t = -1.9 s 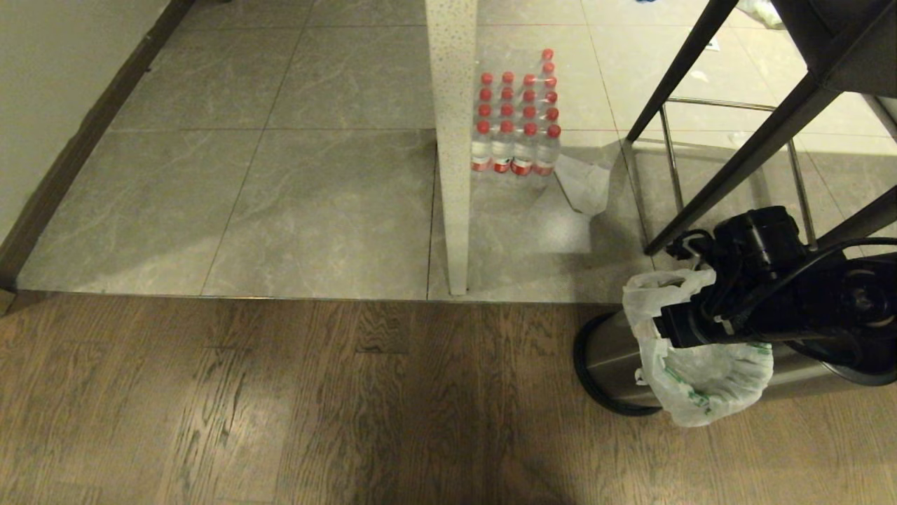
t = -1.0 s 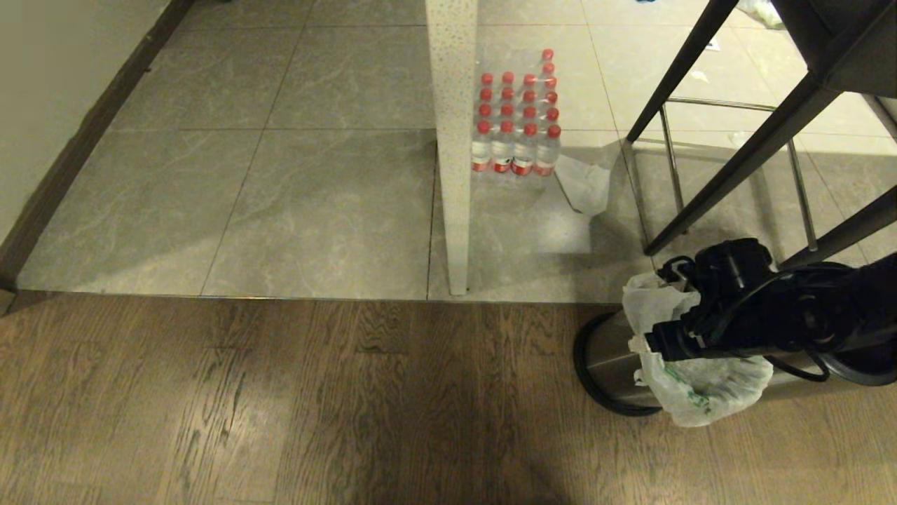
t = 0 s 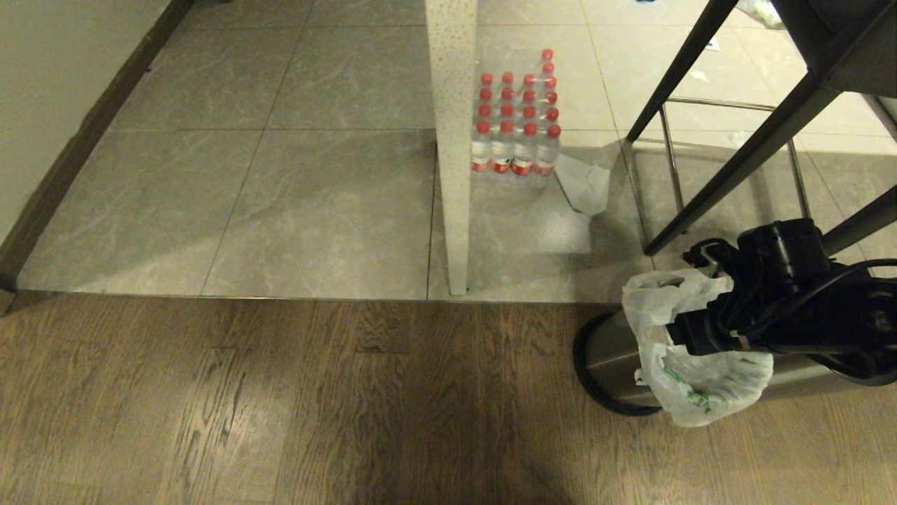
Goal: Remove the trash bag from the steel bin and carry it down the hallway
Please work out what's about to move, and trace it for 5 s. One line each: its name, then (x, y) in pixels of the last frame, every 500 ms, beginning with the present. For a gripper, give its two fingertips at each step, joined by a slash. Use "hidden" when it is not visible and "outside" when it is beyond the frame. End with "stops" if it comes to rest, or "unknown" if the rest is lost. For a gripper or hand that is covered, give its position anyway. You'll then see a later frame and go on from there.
robot's right gripper: (646, 329)/(707, 314) (629, 320)/(691, 309) (617, 328)/(677, 318) (607, 331)/(663, 320) (619, 331)/(647, 325) (643, 322)/(644, 321) (675, 338)/(676, 337) (666, 361)/(667, 361) (655, 361)/(657, 360) (642, 372)/(672, 358) (630, 373)/(678, 350)

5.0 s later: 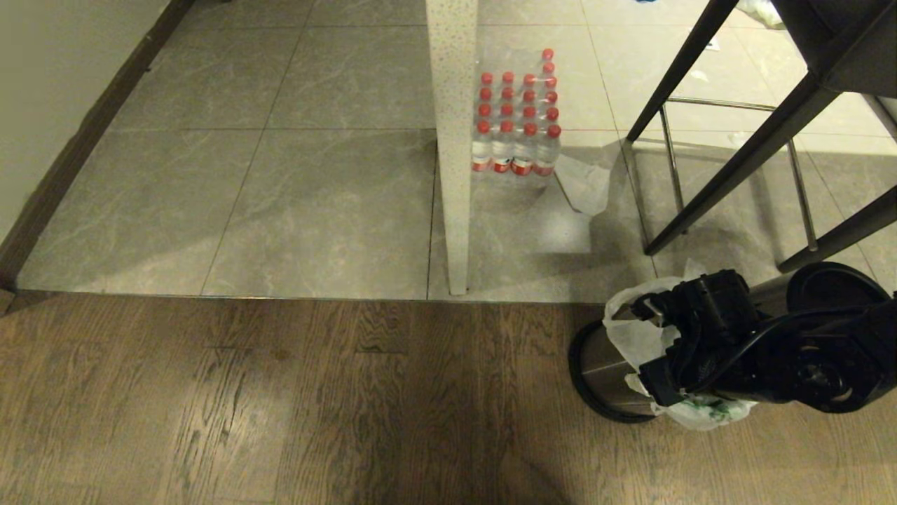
robot's right gripper: (630, 373)/(678, 350) (636, 373)/(674, 355) (650, 365)/(652, 364) (664, 356)/(665, 355) (689, 330)/(691, 330) (730, 320)/(732, 319) (693, 359)/(714, 350) (630, 367)/(677, 350) (608, 372)/(664, 353) (608, 366)/(648, 352) (626, 357)/(628, 356)

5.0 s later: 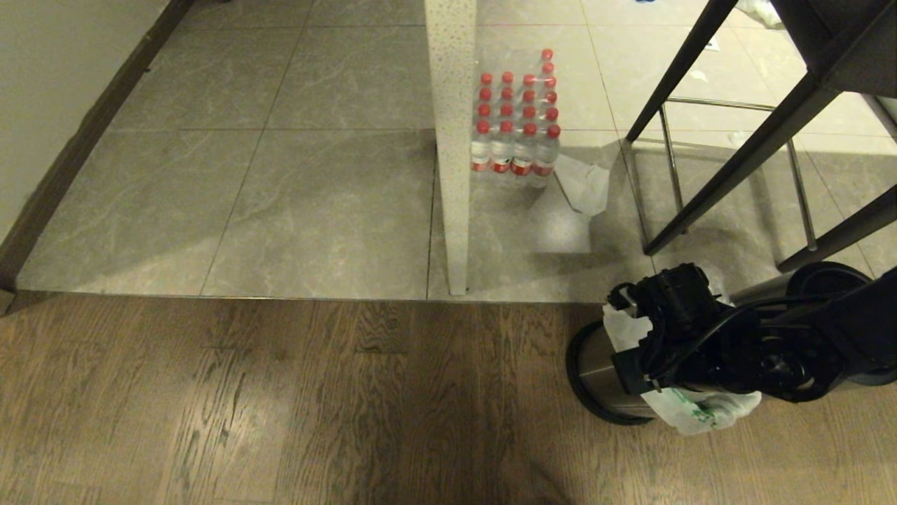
white plastic trash bag with green print: (684, 351) (694, 353) (713, 353) (730, 354) (755, 358) (791, 361) (826, 377) (817, 437) (817, 459) (821, 466) (821, 476)
robot's right gripper: (626, 357)/(628, 356) (633, 342)/(634, 341) (663, 326)/(664, 325) (696, 303)/(698, 303) (755, 277)/(757, 277) (845, 291)/(847, 290) outside outside outside outside outside

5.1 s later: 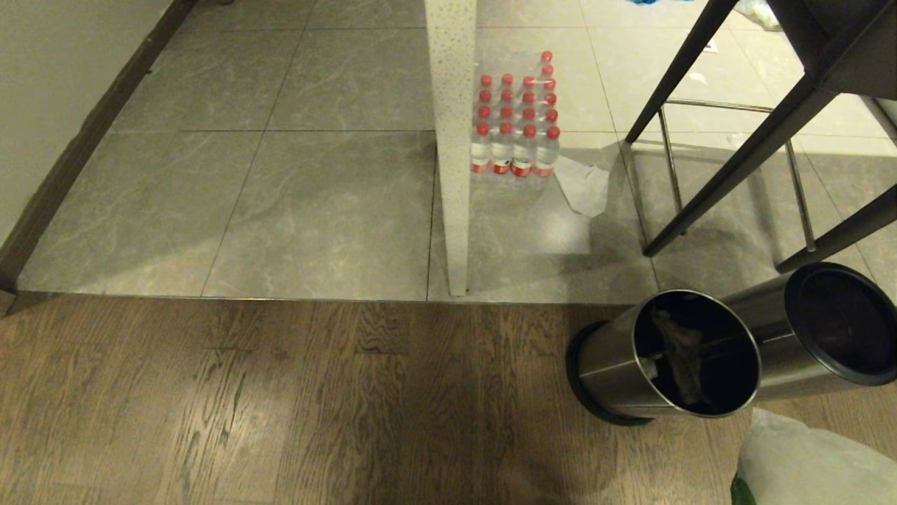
open stainless steel bin: (663, 358) (663, 358) (661, 360) (656, 367) (649, 378) (641, 394) (635, 410) (632, 417) (642, 416) (672, 415) (716, 414)

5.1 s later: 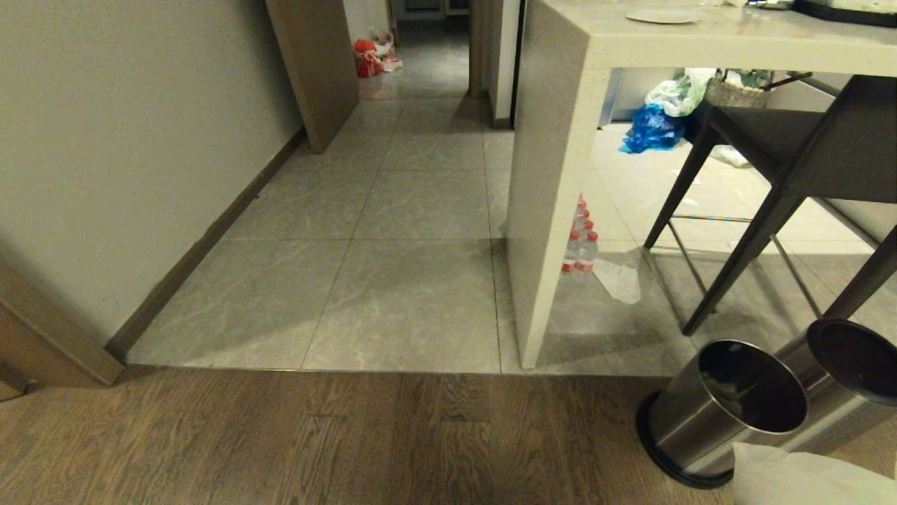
open stainless steel bin: (722, 414) (764, 410) (804, 405) (818, 406) (841, 438) hidden hidden hidden hidden hidden hidden

